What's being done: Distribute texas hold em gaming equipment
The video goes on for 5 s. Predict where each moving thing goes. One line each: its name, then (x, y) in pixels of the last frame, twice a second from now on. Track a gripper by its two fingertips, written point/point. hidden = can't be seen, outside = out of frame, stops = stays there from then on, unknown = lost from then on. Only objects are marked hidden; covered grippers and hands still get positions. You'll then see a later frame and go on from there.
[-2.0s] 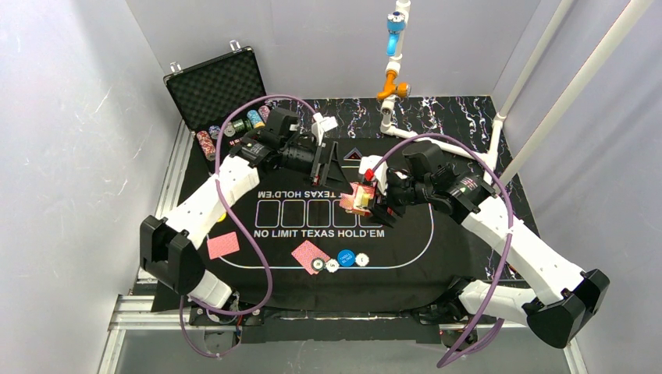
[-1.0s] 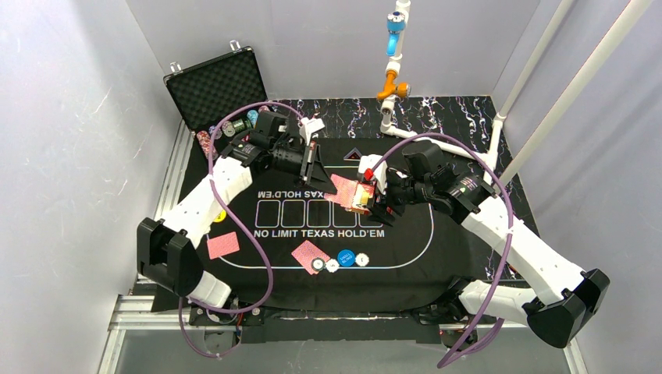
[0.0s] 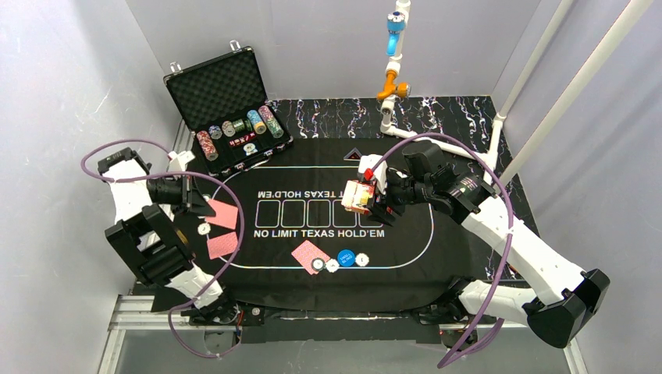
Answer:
red-backed playing card: (221, 214) (223, 227) (224, 240) (224, 250) stops
red-backed playing card: hidden hidden hidden hidden hidden (355, 195) (353, 195) (350, 194) (345, 191) (327, 179) (315, 166)
left gripper: (215, 215)/(215, 212) (216, 228)/(216, 224) (217, 240)/(216, 237) (210, 241)/(212, 231) (249, 186)/(257, 170) (343, 193)/(341, 182) (349, 194)/(348, 188) (347, 188)/(343, 179) (343, 195)/(342, 190) (323, 186)/(322, 183) (311, 172)/(311, 169)

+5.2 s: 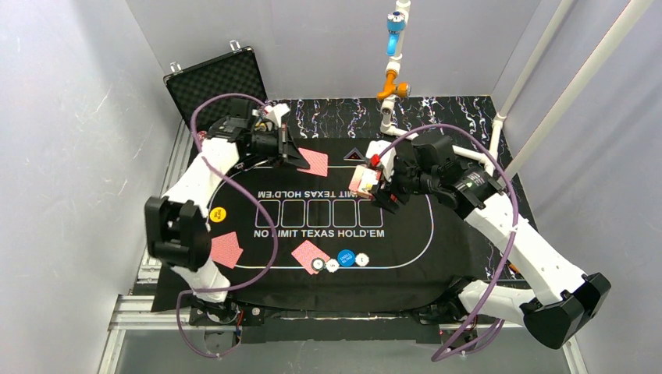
red and yellow card box: (364, 182) (379, 163) (379, 161) (381, 164) (383, 166) (382, 173) (371, 182) (357, 187) stops
red-backed playing card: (312, 162) (353, 178) (372, 180) (377, 181) (379, 181) (379, 181) hidden hidden hidden hidden hidden
left gripper: (309, 167)/(309, 165) (349, 182)/(348, 179) (365, 185)/(364, 182) (371, 185)/(371, 178) (367, 184)/(369, 172) (351, 176)/(351, 164) (338, 169)/(333, 158) (344, 187)/(340, 177) (342, 190)/(341, 186) (335, 185)/(334, 182) (333, 188)/(332, 185)
right gripper: (365, 196)/(371, 170) (379, 179)/(387, 152) (379, 177)/(388, 150) (381, 180)/(389, 153) (383, 182)/(391, 154) (382, 189)/(389, 161) (371, 197)/(378, 170) (358, 203)/(363, 175) stops

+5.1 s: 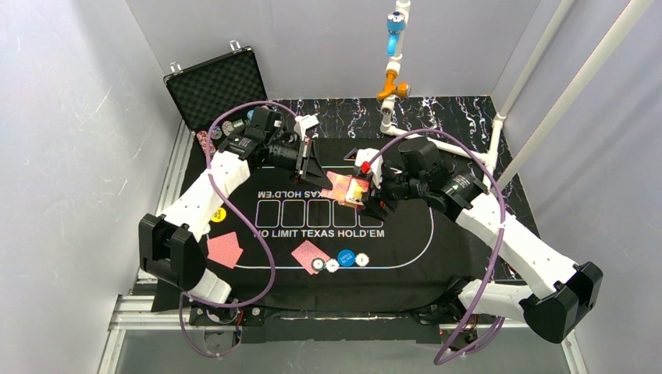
red-backed card with black pips: (339, 187) (306, 181) (276, 197) hidden hidden hidden (267, 213) stops
left gripper: (333, 188)/(332, 185) (299, 182)/(299, 179) (270, 192)/(271, 189) (265, 196)/(267, 193) (265, 198)/(267, 196) (263, 211)/(265, 209) (261, 222)/(265, 212) (284, 200)/(284, 187) (315, 181)/(312, 168) (343, 189)/(340, 179) (345, 192)/(343, 186)

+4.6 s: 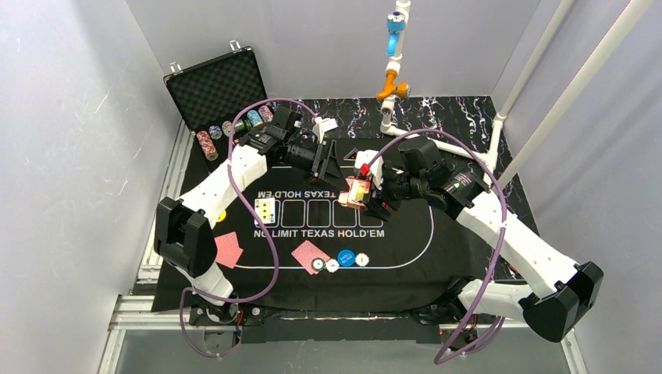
red-backed card with black pips: (353, 192) (348, 190) (340, 186) (314, 176) (295, 170) hidden hidden hidden hidden (291, 210) (291, 210)
left gripper: (349, 190)/(345, 181) (344, 193)/(342, 187) (334, 191)/(334, 188) (307, 181)/(307, 178) (287, 183)/(288, 180) (286, 197)/(288, 194) (286, 209)/(289, 203) (286, 221)/(290, 212) (312, 204)/(312, 194) (339, 184)/(336, 174) (349, 188)/(346, 178)

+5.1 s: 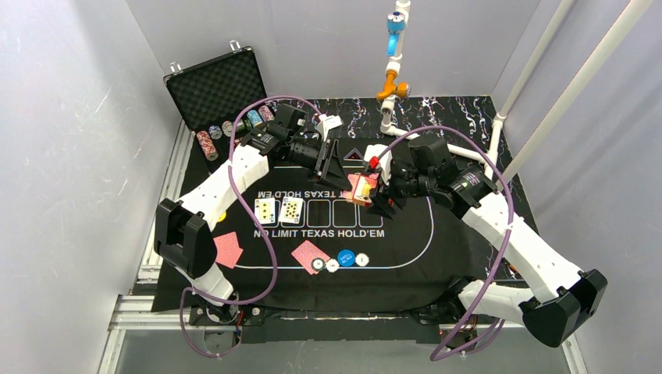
red and yellow card box: (363, 189) (362, 188) (361, 187) (361, 186) (363, 185) (376, 178) (379, 177) (380, 178) (379, 178) (373, 184) (368, 189)
red-backed card with red pips: (358, 188) (354, 186) (351, 183) (333, 174) (313, 169) (313, 189) hidden hidden hidden hidden (316, 213)
left gripper: (351, 189)/(348, 180) (350, 190)/(348, 184) (346, 187)/(345, 183) (325, 174)/(324, 171) (305, 168)/(304, 165) (306, 190)/(307, 187) (313, 207)/(315, 203) (314, 221)/(317, 212) (315, 232)/(318, 216) (333, 213)/(333, 200) (351, 193)/(348, 184)
right gripper: (363, 205)/(370, 177) (362, 203)/(369, 175) (361, 202)/(368, 175) (361, 202)/(368, 174) (363, 201)/(370, 173) (376, 194)/(383, 167) (379, 193)/(387, 166) (380, 193)/(387, 166) (379, 194)/(386, 167) (374, 199)/(380, 172) (369, 205)/(374, 177)

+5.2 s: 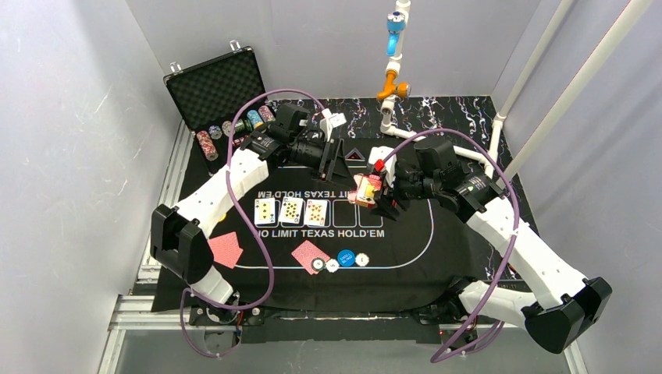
red-backed playing card: (362, 190) (362, 190) (360, 189) (359, 189) (356, 187) (352, 186) (350, 185) stops
left gripper: (357, 187)/(353, 179) (345, 183)/(341, 174) (348, 187)/(345, 179) (351, 190)/(349, 184) (352, 192)/(350, 188) (344, 187)/(342, 181) (338, 182)/(333, 172) (338, 180)/(334, 173) (337, 181)/(336, 177) (335, 186)/(334, 183) (334, 186)/(332, 183)

